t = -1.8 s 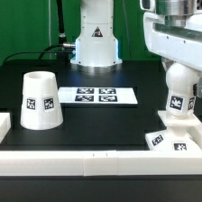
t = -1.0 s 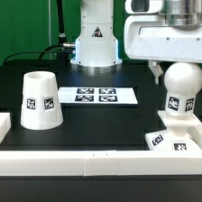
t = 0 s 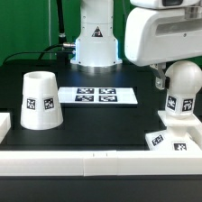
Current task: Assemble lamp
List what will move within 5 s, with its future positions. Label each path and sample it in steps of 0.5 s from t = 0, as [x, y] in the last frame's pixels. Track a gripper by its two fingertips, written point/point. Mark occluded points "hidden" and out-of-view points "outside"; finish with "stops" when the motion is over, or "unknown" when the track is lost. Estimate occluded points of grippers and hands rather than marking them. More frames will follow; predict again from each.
gripper: [167, 87]/[200, 80] [172, 89]/[193, 78] [181, 90]/[183, 77] [187, 94]/[173, 79] [185, 93]/[172, 81] [179, 93]/[178, 82] [173, 92]/[185, 83] [168, 90]/[192, 84] [165, 88]/[199, 86] [166, 87]/outside [168, 85]/outside

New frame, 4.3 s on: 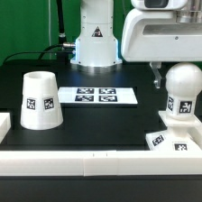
gripper: [165, 87]/[200, 87] [166, 86]/outside [173, 84]/outside [171, 84]/outside [167, 86]/outside [166, 90]/outside [170, 93]/[198, 83] [181, 95]/[191, 82] [187, 97]/[183, 84] [190, 97]/[179, 84] [185, 96]/[181, 85]

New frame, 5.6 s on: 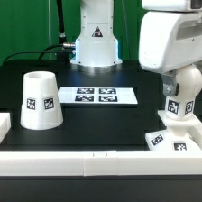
gripper: [174, 94]/[191, 86] [167, 92]/[195, 88] [162, 91]/[197, 90] [161, 88]/[198, 92] [167, 86]/[197, 93] [171, 85]/[198, 95] [169, 80]/outside [163, 83]/outside [159, 88]/outside [163, 91]/[200, 83] [176, 92]/[200, 82]

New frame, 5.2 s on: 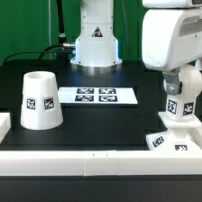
white lamp bulb: [182, 91] [182, 91] [182, 91] [182, 91] [182, 92] [181, 91] [179, 89] [171, 87] [160, 86] stops
white lamp base: [177, 138] [177, 138] [177, 138] [178, 138] [178, 138] [174, 137] [168, 134] [162, 134] [155, 133] stops
gripper: [177, 93]/[196, 82] [185, 94]/[184, 82] [191, 97]/[174, 85] [189, 96]/[173, 86] [180, 96]/[178, 86] [174, 95]/[184, 87] [165, 89]/[190, 85] [160, 89]/[192, 86] [148, 71]/[182, 69] [146, 66]/[181, 64] [112, 59]/[149, 55]

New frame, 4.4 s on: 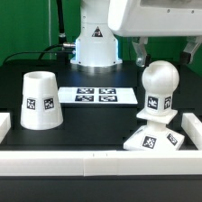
white lamp shade: [41, 101] [41, 101] [41, 101] [41, 101] [41, 101] [41, 101] [41, 101] [41, 101] [42, 101] [45, 99] [59, 89]
gripper: [147, 65]/[181, 63] [112, 59]/[149, 55] [113, 60]/[149, 56] [75, 62]/[110, 56] [57, 61]/[93, 55] [48, 62]/[83, 56] [37, 70]/[71, 64] [40, 80]/[73, 73] [47, 82]/[67, 78] [55, 81]/[57, 80] [76, 65]/[78, 64]

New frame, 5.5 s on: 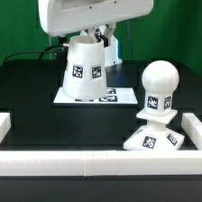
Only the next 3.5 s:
white lamp shade: [86, 69] [120, 42] [154, 17] [169, 23] [171, 47] [163, 67] [162, 79] [158, 92]
gripper: [99, 48]/[101, 47] [132, 22]/[135, 21] outside outside [189, 21]/[191, 21] [181, 43]/[183, 43] [177, 51]/[184, 49] [162, 47]/[196, 39]

